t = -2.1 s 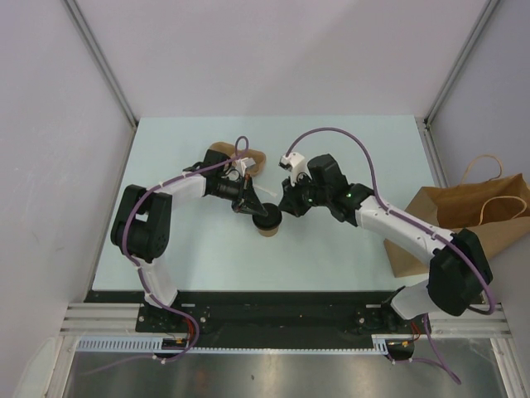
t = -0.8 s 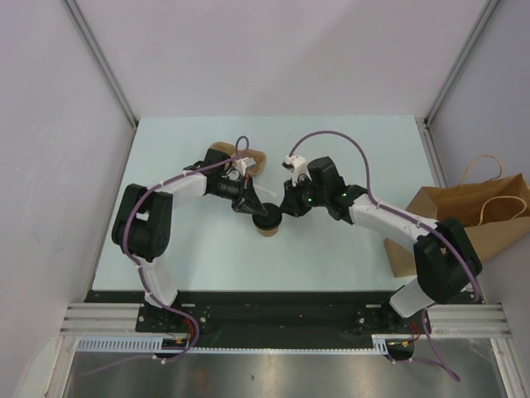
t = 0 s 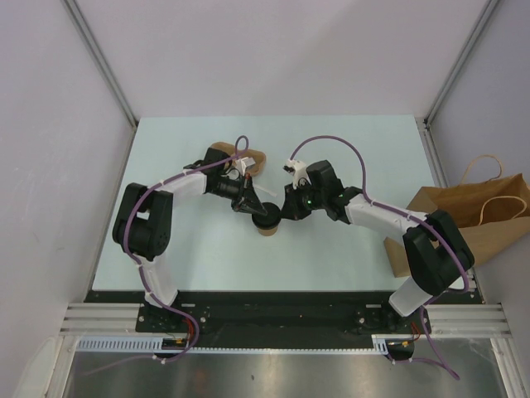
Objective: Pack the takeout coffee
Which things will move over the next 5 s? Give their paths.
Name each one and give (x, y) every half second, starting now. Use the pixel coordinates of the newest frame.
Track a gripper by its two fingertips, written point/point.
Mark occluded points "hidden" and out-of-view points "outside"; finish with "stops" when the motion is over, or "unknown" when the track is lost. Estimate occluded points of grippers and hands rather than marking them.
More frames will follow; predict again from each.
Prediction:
brown coffee cup with black lid: (267, 220) (265, 218) (267, 220) (268, 224) (270, 227) (293, 242) (308, 258) (319, 276) (321, 290) (321, 284) (284, 227)
robot's left gripper: (267, 215)/(267, 215) (267, 214)/(267, 214) (270, 213)/(270, 213) (270, 213)/(270, 213) (267, 201)/(274, 199) (257, 185)/(268, 186) (271, 215)/(286, 229) (303, 254)/(314, 277) (313, 276)/(321, 301) (315, 277)/(320, 298) (278, 216)/(289, 238)
robot's right gripper: (280, 217)/(281, 217) (276, 208)/(276, 208) (275, 204)/(276, 203) (281, 209)/(285, 207) (281, 215)/(289, 211) (284, 214)/(293, 210) (300, 202)/(316, 196) (321, 192)/(342, 187) (326, 190)/(349, 185) (326, 189)/(349, 184) (315, 182)/(333, 175)

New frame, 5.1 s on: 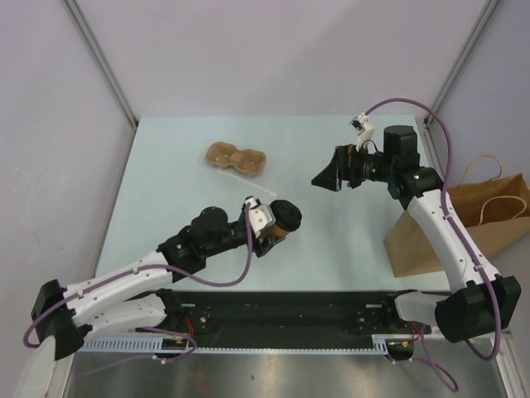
brown coffee cup with black lid: (280, 221) (274, 212) (275, 209) (277, 206) (282, 195) (274, 197) (265, 201) stops
robot's left gripper: (273, 213)/(285, 236) (267, 203)/(280, 226) (268, 202)/(281, 226) (269, 202)/(281, 225) (233, 193)/(254, 217) (163, 182)/(192, 183) (175, 192)/(202, 191) (198, 180)/(223, 183) (250, 181)/(271, 193) (255, 185)/(275, 198) (258, 187)/(277, 199)
robot's right gripper: (312, 181)/(329, 176) (284, 215)/(298, 201) (279, 215)/(293, 199) (277, 211)/(289, 199) (284, 197)/(297, 183) (268, 212)/(278, 193) (261, 211)/(270, 188) (260, 180)/(274, 159) (310, 140)/(332, 123) (318, 150)/(342, 134) (319, 149)/(344, 133)

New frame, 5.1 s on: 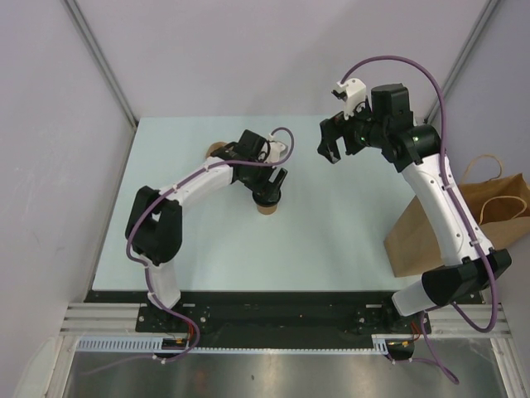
brown coffee cup with black lid: (267, 199) (244, 192) (162, 180) (167, 186) stops
brown paper bag: (458, 226) (458, 226) (458, 226) (458, 226) (458, 226) (458, 226) (458, 226) (445, 223) (402, 215) (353, 212) (352, 212)
robot's left gripper: (259, 187)/(277, 199) (234, 180)/(253, 190) (150, 171)/(172, 173) (155, 179)/(177, 180) (151, 180)/(176, 182) (146, 161)/(172, 164) (200, 124)/(225, 139) (205, 123)/(231, 138) (201, 125)/(228, 139) (200, 133)/(226, 144) (205, 129)/(230, 138)
robot's right gripper: (319, 149)/(344, 133) (321, 150)/(346, 133) (322, 150)/(347, 133) (323, 150)/(347, 133) (327, 145)/(353, 127) (346, 151)/(375, 133) (405, 187)/(438, 174) (420, 209)/(431, 205) (364, 198)/(364, 198) (328, 222)/(329, 220) (332, 185)/(351, 148)

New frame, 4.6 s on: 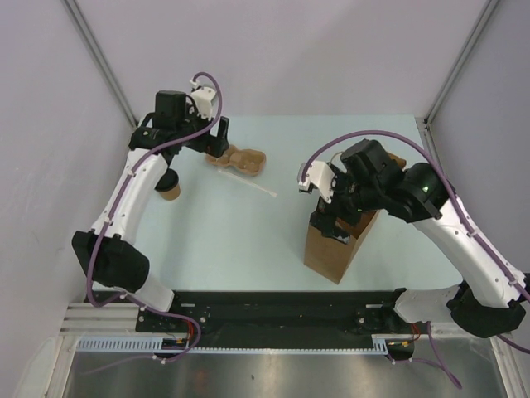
cardboard cup carrier: (236, 158) (236, 158) (236, 158) (236, 158) (236, 158) (237, 158) (236, 157) (227, 106) (255, 85) (306, 149) (304, 119)
brown paper bag: (352, 212) (352, 212) (352, 212) (351, 212) (348, 214) (345, 212) (337, 206) (332, 205) (322, 206) (321, 206) (318, 205)
robot's left gripper: (202, 135)/(228, 146) (201, 123)/(225, 130) (200, 131)/(221, 134) (200, 141)/(219, 142) (203, 147)/(218, 147) (211, 152)/(217, 152) (214, 157)/(214, 157) (196, 94)/(196, 94) (213, 58)/(213, 58) (282, 124)/(282, 124) (279, 94)/(279, 94)
robot's right gripper: (322, 233)/(331, 200) (357, 157)/(385, 127) (374, 148)/(396, 134) (378, 156)/(383, 152) (370, 157)/(370, 157) (363, 153)/(363, 153) (352, 148)/(352, 148) (341, 149)/(341, 149) (332, 150)/(332, 150) stops

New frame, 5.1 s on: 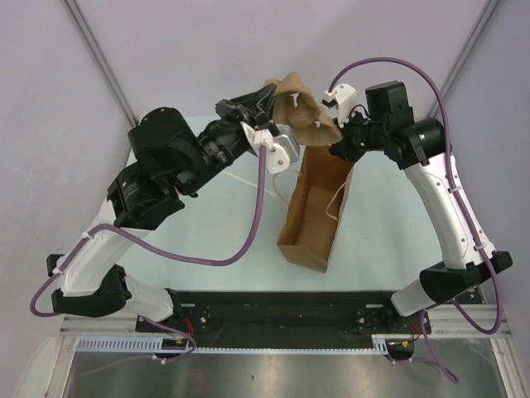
cardboard cup carrier: (302, 112) (321, 153) (316, 161) (317, 161) (311, 178) (302, 206) (296, 216) (295, 216) (295, 223) (295, 230) (294, 229)
brown paper bag: (317, 205) (316, 206) (315, 206) (314, 205) (302, 205) (299, 217) (293, 216) (296, 216) (298, 218) stops
robot's left gripper: (277, 87)/(277, 87) (301, 127)/(301, 127) (294, 137)/(294, 137) (306, 137)/(306, 137) (306, 159)/(306, 159) (304, 179)/(304, 179) (296, 184)/(296, 184) (298, 178)/(298, 178) (305, 184)/(305, 184) (298, 193)/(298, 193) (298, 193)/(298, 193)
robot's right gripper: (331, 151)/(331, 151) (331, 151)/(331, 151) (329, 151)/(329, 151) (326, 151)/(326, 151) (322, 153)/(322, 153) (305, 164)/(305, 164) (297, 170)/(297, 170) (298, 166)/(298, 166) (301, 162)/(301, 162) (296, 169)/(296, 169) (299, 170)/(299, 170)

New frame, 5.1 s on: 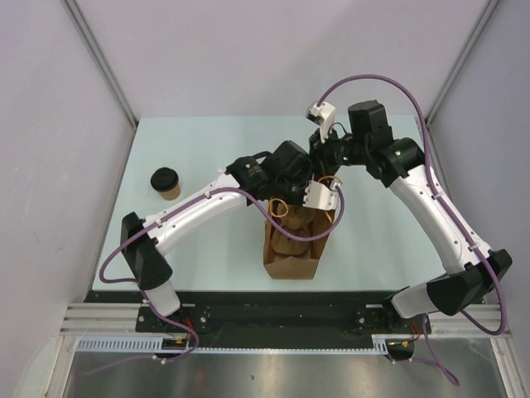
cardboard cup carrier: (294, 229) (294, 229) hidden hidden hidden (290, 240) (288, 242) (286, 238) (282, 233) (279, 228) (279, 229)
brown paper bag: (297, 222) (295, 225) (288, 236) (283, 243) (284, 234) (285, 225) (284, 227) (279, 226) (278, 227) (272, 228) (272, 226)
robot's left gripper: (297, 192)/(297, 192) (296, 187)/(295, 195) (296, 183)/(293, 198) (294, 178)/(291, 200) (290, 176)/(289, 202) (290, 180)/(285, 208) (289, 188)/(279, 215) (299, 170)/(291, 200) (290, 161)/(292, 196) (264, 130)/(284, 165) (270, 154)/(288, 182)

